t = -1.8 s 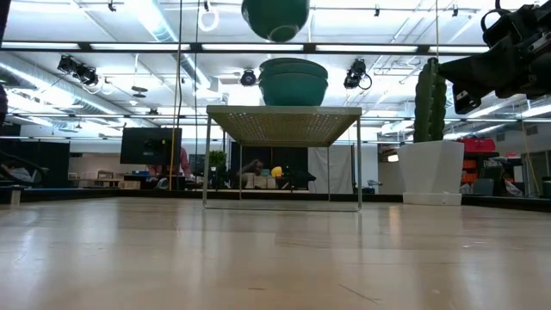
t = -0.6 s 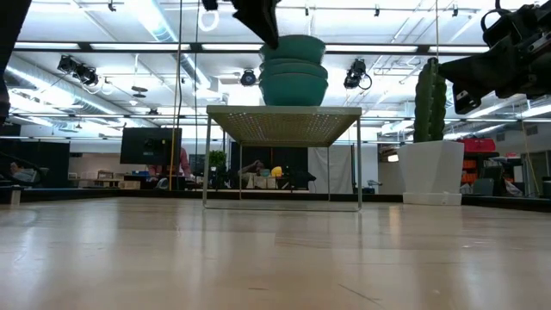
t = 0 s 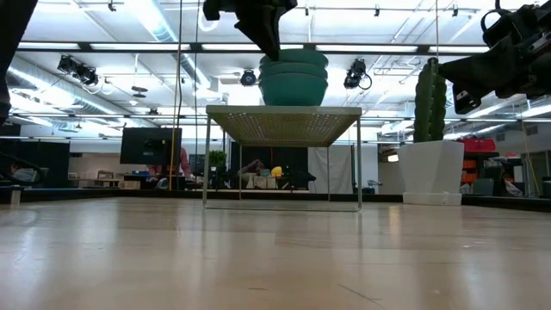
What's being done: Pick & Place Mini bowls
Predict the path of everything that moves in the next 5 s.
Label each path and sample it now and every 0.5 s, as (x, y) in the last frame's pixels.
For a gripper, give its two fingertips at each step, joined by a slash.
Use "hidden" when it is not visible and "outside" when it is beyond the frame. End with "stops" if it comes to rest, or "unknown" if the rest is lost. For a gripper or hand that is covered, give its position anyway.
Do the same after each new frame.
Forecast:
robot's left gripper: (278, 57)/(277, 57) (280, 58)/(276, 59) (280, 50)/(269, 53) (269, 23)/(259, 23) (246, 14)/(234, 10) outside outside outside outside outside outside

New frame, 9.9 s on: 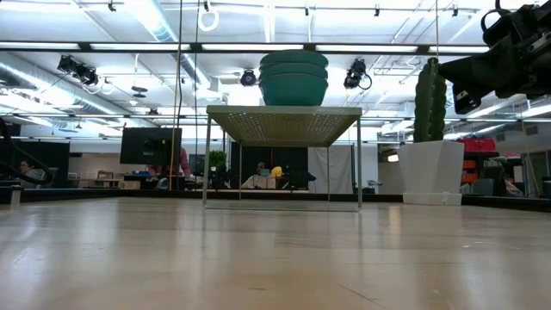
yellow mini bowl: hidden hidden hidden hidden hidden (252, 1) (249, 7) (257, 24) (271, 41) (281, 59) (282, 74)
robot's left gripper: outside outside outside outside outside (238, 1)/(238, 1) (231, 16)/(231, 16) (241, 38)/(241, 37) (254, 54)/(254, 54) (264, 69)/(265, 69) (266, 84)/(266, 84)

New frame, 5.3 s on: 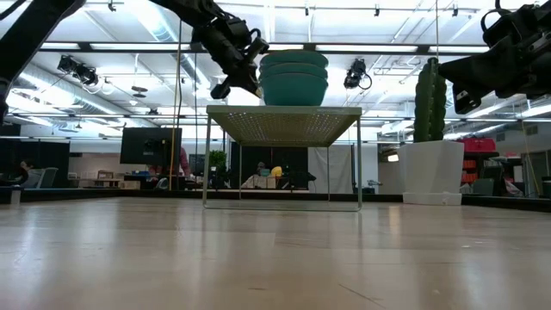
yellow mini bowl: (281, 84) (278, 93) (278, 96) (281, 99) (283, 100) (283, 101) hidden hidden hidden hidden hidden
robot's left gripper: (263, 94)/(263, 94) (259, 100)/(259, 100) (260, 100)/(260, 100) (262, 102)/(262, 102) (264, 103)/(265, 103) (263, 105)/(265, 102) (261, 107)/(267, 101) (266, 89)/(273, 79) (269, 69)/(274, 62) (279, 46)/(279, 46) (259, 31)/(259, 31)

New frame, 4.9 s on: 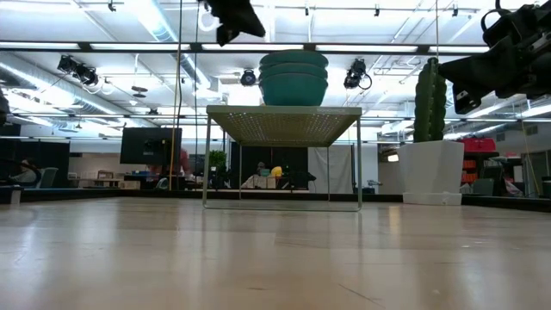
robot's left gripper: (265, 33)/(265, 33) (244, 18)/(244, 18) (244, 9)/(244, 8) (241, 2)/(241, 2) (180, 9)/(179, 9) (150, 31)/(150, 30) (141, 23)/(141, 23) (137, 27)/(137, 27) (127, 22)/(127, 22) (124, 39)/(124, 39) (124, 51)/(124, 51)

